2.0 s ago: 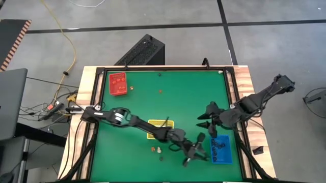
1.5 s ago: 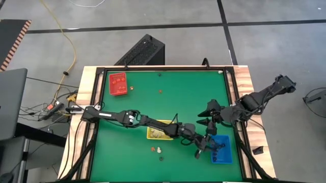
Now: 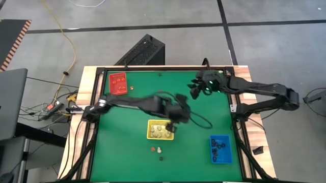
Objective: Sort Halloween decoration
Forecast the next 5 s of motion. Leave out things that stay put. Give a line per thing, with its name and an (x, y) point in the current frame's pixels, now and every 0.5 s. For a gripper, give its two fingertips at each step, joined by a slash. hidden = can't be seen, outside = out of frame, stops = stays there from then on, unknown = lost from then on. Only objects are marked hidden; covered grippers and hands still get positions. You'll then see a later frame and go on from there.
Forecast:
orange pumpkin decoration: (160, 91) (160, 91) (160, 91) (160, 91) hidden hidden (125, 89) (121, 84) (120, 84) hidden hidden
robot's left gripper: (185, 114)/(183, 117) (144, 91)/(144, 93) (135, 105)/(136, 107) (123, 94)/(124, 96) (122, 94)/(122, 96) (122, 94)/(122, 96) (122, 95)/(122, 97) (122, 95)/(122, 97) (123, 96)/(124, 98) (132, 89)/(133, 92) (134, 82)/(134, 85)
robot's right gripper: (187, 86)/(191, 81) (164, 89)/(167, 85) (158, 94)/(161, 90) (158, 91)/(161, 87) (158, 92)/(160, 90) (145, 96)/(146, 94) (121, 90)/(122, 87) (120, 85)/(121, 81) (127, 87)/(129, 81) (165, 79)/(167, 72) (183, 89)/(185, 82)

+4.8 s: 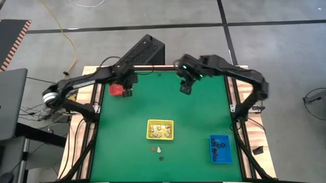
robot's left gripper: (132, 82)/(133, 85) (133, 87)/(132, 90) (134, 85)/(134, 90) (132, 86)/(132, 91) (132, 88)/(131, 92) (133, 89)/(132, 92) (135, 88)/(134, 90) (120, 83)/(121, 86) (119, 83)/(121, 89) (147, 122)/(144, 128) (153, 157)/(150, 162)
robot's right gripper: (179, 83)/(182, 76) (186, 96)/(188, 88) (188, 98)/(190, 90) (188, 97)/(190, 90) (188, 98)/(189, 91) (188, 98)/(189, 91) (188, 98)/(189, 91) (188, 98)/(190, 91) (187, 98)/(189, 92) (181, 105)/(183, 98) (178, 114)/(179, 107)

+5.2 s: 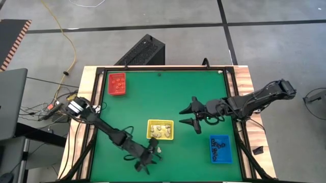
white ghost decoration: (159, 150) hidden hidden hidden (160, 150) hidden hidden (161, 129) stops
robot's left gripper: (160, 158)/(157, 163) (162, 149)/(159, 153) (161, 148)/(158, 152) (161, 150)/(158, 153) (161, 150)/(160, 152) (167, 127)/(166, 130) (164, 123)/(162, 130) (147, 140)/(144, 147) (151, 146)/(148, 152) (153, 143)/(150, 149) (152, 144)/(150, 149)
robot's right gripper: (179, 121)/(179, 113) (179, 120)/(179, 112) (179, 118)/(179, 110) (179, 118)/(179, 110) (179, 119)/(179, 111) (179, 119)/(179, 111) (179, 119)/(179, 111) (182, 135)/(182, 127) (175, 151)/(174, 142) stops

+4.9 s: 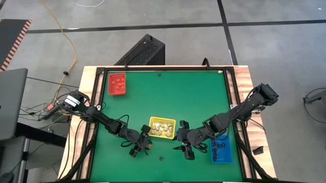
orange pumpkin decoration: (150, 146) (149, 147) (142, 129) hidden hidden hidden hidden hidden hidden hidden hidden
robot's left gripper: (152, 144)/(149, 149) (152, 146)/(150, 148) (145, 129)/(144, 133) (118, 83)/(120, 85) (114, 82)/(118, 84) (132, 80)/(135, 84) (130, 75)/(133, 80) stops
robot's right gripper: (174, 149)/(173, 141) (174, 149)/(173, 141) (174, 149)/(173, 141) (172, 145)/(171, 136) (171, 138)/(171, 130) (161, 87)/(166, 82) (158, 72)/(163, 69) (156, 75)/(161, 72) (156, 75)/(159, 73) (156, 80)/(157, 79) (149, 83)/(150, 81)

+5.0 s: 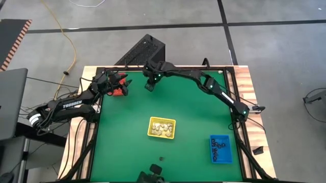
robot's right gripper: (149, 83)/(150, 81) (143, 97)/(144, 94) (136, 98)/(137, 95) (136, 103)/(139, 96) (141, 105)/(143, 97) (167, 96)/(172, 90) (171, 95)/(176, 90) (169, 99)/(174, 94) (171, 98)/(174, 95) (171, 95)/(172, 94) (189, 126)/(189, 125)

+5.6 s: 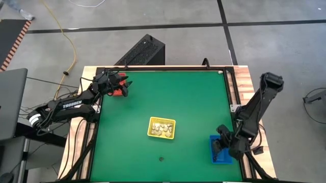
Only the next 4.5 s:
robot's left gripper: (129, 77)/(133, 81) (129, 77)/(133, 81) (138, 98)/(136, 104) (137, 140)/(133, 146) (141, 138)/(138, 144) (146, 130)/(143, 136) (150, 108)/(148, 115) stops
robot's right gripper: (213, 146)/(215, 145) (211, 143)/(215, 140) (189, 136)/(190, 131) (176, 154)/(174, 147) (173, 141)/(175, 134) (203, 82)/(208, 80) (212, 71)/(217, 69) (214, 75)/(220, 72) (218, 71)/(223, 67) (221, 75)/(224, 71)

